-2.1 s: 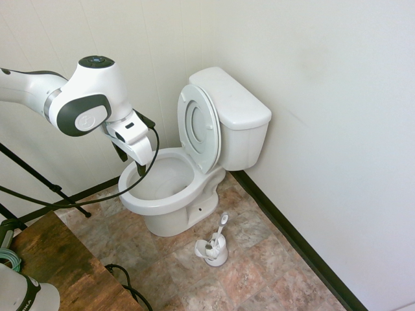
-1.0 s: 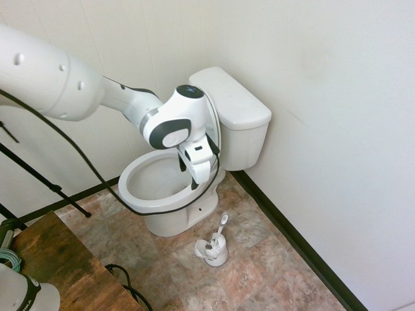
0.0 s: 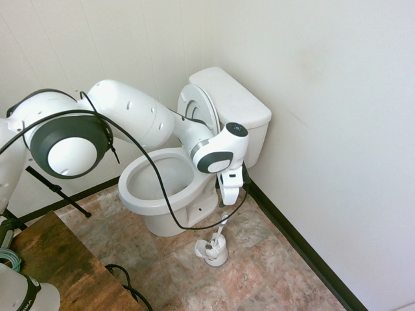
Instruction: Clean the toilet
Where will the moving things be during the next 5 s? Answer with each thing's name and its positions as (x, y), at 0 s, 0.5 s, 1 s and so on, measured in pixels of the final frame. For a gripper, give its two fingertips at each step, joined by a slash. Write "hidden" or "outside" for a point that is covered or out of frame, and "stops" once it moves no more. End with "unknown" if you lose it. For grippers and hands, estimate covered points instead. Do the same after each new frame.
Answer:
white toilet brush: (217, 237) (217, 237) (217, 237) (217, 237) (217, 237) (217, 236) (216, 236) (216, 237) (215, 227) (205, 203) (184, 178)
robot gripper: (221, 207)/(217, 189) (222, 221)/(220, 203) (221, 226)/(219, 209) (222, 227)/(221, 210) (222, 224)/(222, 211) (222, 219)/(222, 215) (220, 220)/(220, 216) (219, 222)/(218, 217) (216, 209)/(215, 205) (201, 182)/(200, 177) (177, 154)/(175, 150)

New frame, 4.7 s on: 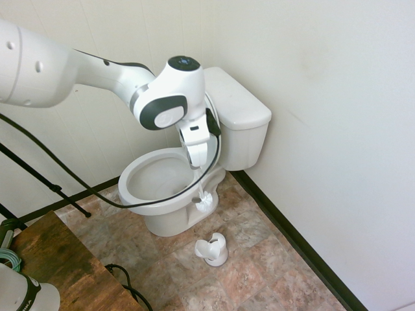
white toilet brush: (200, 189) (171, 168) (171, 167) (174, 166) (170, 166) (166, 166) (162, 170) (159, 172) (157, 174) (155, 175) (155, 177)
robot gripper: (195, 166)/(194, 162) (161, 143)/(159, 139) (162, 144)/(160, 142) (165, 148)/(164, 145) (160, 147)/(159, 145) (155, 147)/(153, 145) (150, 151)/(148, 148) (145, 153)/(144, 151) (141, 154)/(142, 152) (138, 154)/(139, 152) (136, 159)/(137, 156)

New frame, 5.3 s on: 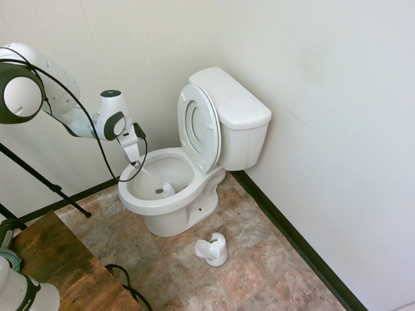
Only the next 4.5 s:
white toilet brush: (156, 179) (167, 184) (174, 177) (165, 161) (161, 155) (166, 159) (180, 186) (194, 215) (205, 221) (211, 230)
robot gripper: (136, 165)/(136, 162) (152, 177)/(152, 174) (165, 164)/(164, 161) (157, 144)/(157, 141) (149, 136)/(150, 133) (154, 135)/(156, 132) (174, 162)/(176, 159) (195, 197)/(196, 193) (208, 206)/(208, 202) (215, 217)/(215, 213)

